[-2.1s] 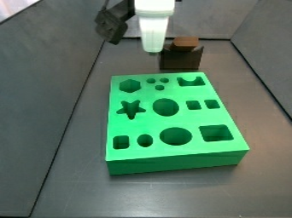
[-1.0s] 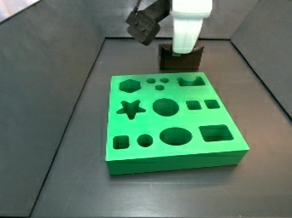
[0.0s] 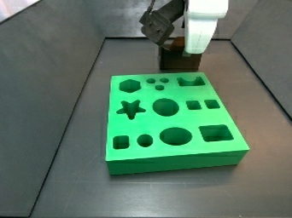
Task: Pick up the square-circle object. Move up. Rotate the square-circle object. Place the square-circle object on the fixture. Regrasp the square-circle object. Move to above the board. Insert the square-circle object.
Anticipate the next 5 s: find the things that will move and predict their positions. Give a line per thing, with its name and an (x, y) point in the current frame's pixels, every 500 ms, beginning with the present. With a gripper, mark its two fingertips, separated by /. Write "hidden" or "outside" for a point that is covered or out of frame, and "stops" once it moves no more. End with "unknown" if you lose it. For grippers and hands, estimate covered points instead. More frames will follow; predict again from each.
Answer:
brown two-pronged square-circle peg: (182, 50) (182, 50) (182, 50) (182, 50) (182, 50) (182, 45) (182, 39) (182, 34) (166, 19) (150, 6) (142, 6)
gripper: (187, 55)/(186, 31) (187, 55)/(186, 31) (187, 55)/(186, 31) (187, 55)/(186, 31) (187, 55)/(186, 31) (187, 55)/(186, 31) (187, 55)/(186, 31) (186, 43)/(185, 29) (174, 22)/(174, 12) outside outside

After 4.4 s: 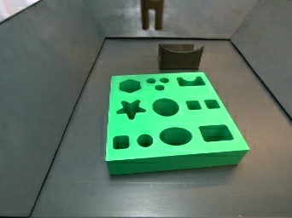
brown two-pronged square-circle peg: (152, 6) (143, 6) (135, 6) (126, 5) (126, 5) (126, 6) (126, 8) (126, 15) (127, 32) (128, 41) (128, 41)
gripper: (156, 2)/outside outside outside outside outside outside outside outside (136, 21)/(122, 21) (142, 30)/(117, 29) (145, 14)/(114, 14)

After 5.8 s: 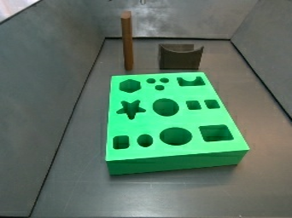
brown two-pronged square-circle peg: (128, 41) (128, 41) (128, 41) (128, 41) (128, 41) (128, 41) (128, 31) (129, 17) (130, 2) (130, 0) (132, 0)
gripper: (143, 4)/(114, 1) (140, 5)/(117, 0) (135, 6)/outside (129, 7)/outside (127, 15)/(128, 7) (128, 37)/(130, 26) (129, 25)/(130, 21) outside outside outside outside

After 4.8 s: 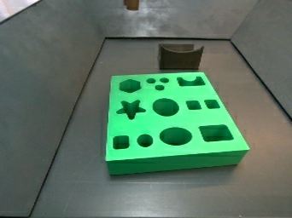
brown two-pronged square-circle peg: (131, 0) (134, 1) (134, 1) (135, 1) (133, 2) (129, 20) (126, 59) (126, 85) (128, 98) (130, 98) (130, 96)
gripper: outside outside outside outside outside outside (145, 51)/(114, 53) (144, 84)/(116, 87) (143, 93)/(114, 96) (147, 92)/(119, 94) (148, 91)/(119, 91)

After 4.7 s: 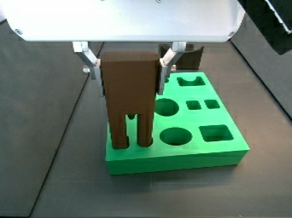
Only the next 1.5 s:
brown two-pronged square-circle peg: (130, 97) (130, 96) (121, 95) (119, 99)
green board with shaped holes: (171, 121) (170, 121) (164, 121) (162, 120)
gripper: (147, 92)/(119, 93) (146, 90)/(118, 90) (138, 89)/(110, 89) (135, 97)/(109, 96)

